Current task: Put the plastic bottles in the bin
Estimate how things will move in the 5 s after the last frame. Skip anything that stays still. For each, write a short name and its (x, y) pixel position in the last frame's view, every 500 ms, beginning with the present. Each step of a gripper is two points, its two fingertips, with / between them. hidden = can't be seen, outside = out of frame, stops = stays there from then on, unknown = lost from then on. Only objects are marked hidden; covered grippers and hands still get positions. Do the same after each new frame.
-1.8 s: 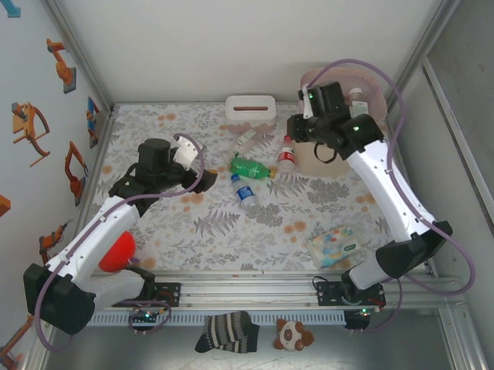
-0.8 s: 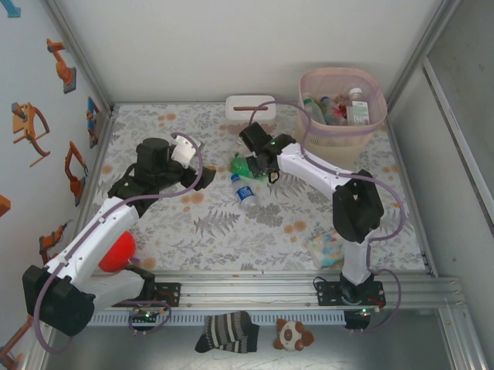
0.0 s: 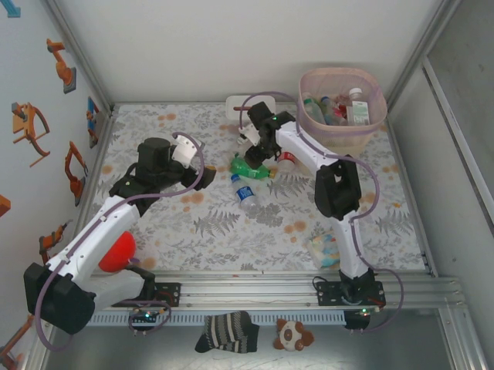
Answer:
green plastic bottle: (251, 168) (249, 166) (249, 166) (254, 142) (258, 118) (287, 97) (333, 78) (343, 87) (343, 101) stops
robot's right gripper: (253, 164)/(266, 152) (248, 172)/(259, 160) (247, 173)/(256, 164) (246, 161)/(255, 152) (247, 134)/(257, 124) (280, 93)/(294, 86) (326, 77)/(344, 76) (333, 94)/(349, 95) (338, 108)/(354, 108) (336, 104)/(351, 104) (332, 104)/(350, 103)

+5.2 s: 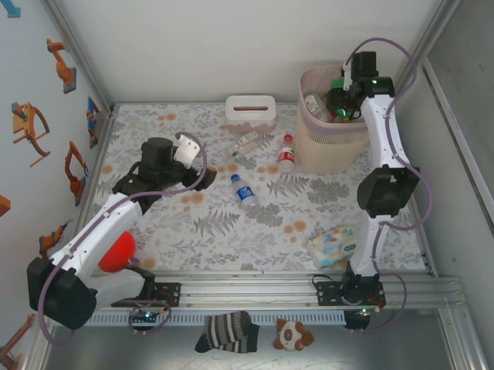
robot's right gripper: (332, 104)/(353, 103) (334, 101)/(353, 101) (323, 98)/(327, 98) (315, 109)/(317, 110) (331, 95)/(335, 96) (311, 113)/(317, 113) (270, 164)/(276, 161) (248, 191)/(263, 183) (239, 202)/(257, 193) (235, 202)/(250, 194) (236, 201)/(248, 195)

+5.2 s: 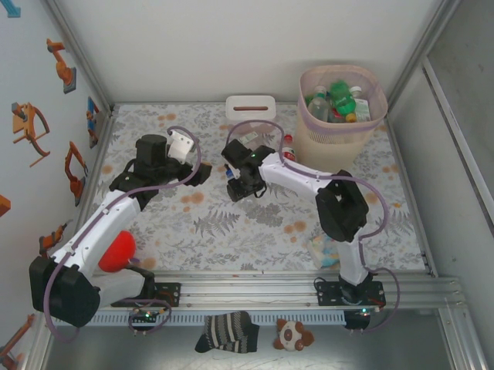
clear bottle with blue label: (238, 183) (257, 150) (285, 117) (339, 90) (350, 93) (361, 96) (362, 96) (363, 100) (365, 104) hidden (366, 105)
robot's right gripper: (235, 196)/(247, 190) (237, 166)/(250, 160) (281, 123)/(296, 119) (339, 89)/(356, 88) (356, 92)/(372, 92) (360, 88)/(378, 86) (356, 88)/(375, 85) (355, 81)/(378, 79) (356, 73)/(376, 72) (329, 89)/(345, 89) (283, 115)/(298, 112)

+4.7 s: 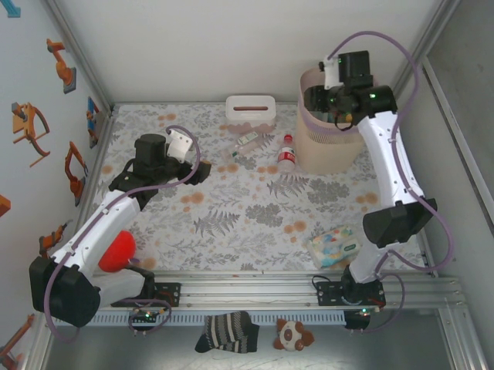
clear bottle with red label and cap: (286, 155) (286, 155) (286, 155) (286, 155) (281, 156) (278, 158) (276, 159) (273, 147) (270, 133) (287, 107) (326, 85)
robot's right gripper: (308, 98)/(324, 97) (269, 121)/(283, 118) (270, 141)/(287, 137) (275, 151)/(291, 146) (274, 157)/(289, 153) (269, 160)/(284, 157) (269, 163)/(283, 161) (268, 152)/(282, 151) (264, 138)/(279, 137) (275, 103)/(291, 103) (315, 85)/(331, 88)

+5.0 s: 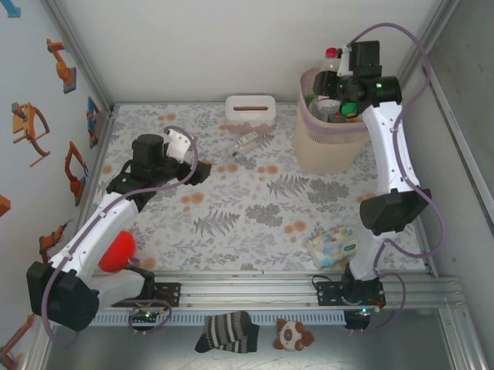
clear bottle with red label and cap: (329, 83) (325, 90) (319, 96) (317, 99) (316, 101) (315, 100) (314, 99) (316, 101) (316, 101) hidden hidden
robot's right gripper: (317, 85)/(334, 88) (315, 89)/(329, 92) (307, 96)/(319, 101) (307, 106)/(322, 111) (309, 96)/(327, 102) (318, 97)/(327, 99) (318, 99)/(329, 101) (327, 90)/(338, 92) (306, 94)/(317, 96) (266, 114)/(279, 111) (245, 128)/(264, 129)

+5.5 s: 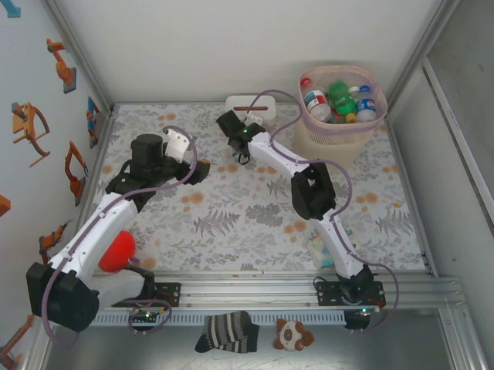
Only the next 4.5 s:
clear bottle with pale label and green cap: (247, 142) hidden hidden hidden hidden (261, 99) (287, 99) (314, 99) (335, 99) (335, 103)
robot's right gripper: (240, 138)/(258, 145) (238, 133)/(254, 142) (237, 135)/(253, 144) (242, 142)/(255, 146) (238, 122)/(254, 121) (252, 99)/(268, 96) (307, 77)/(325, 77) (333, 88)/(351, 92) (324, 84)/(343, 84) (325, 81)/(349, 81)

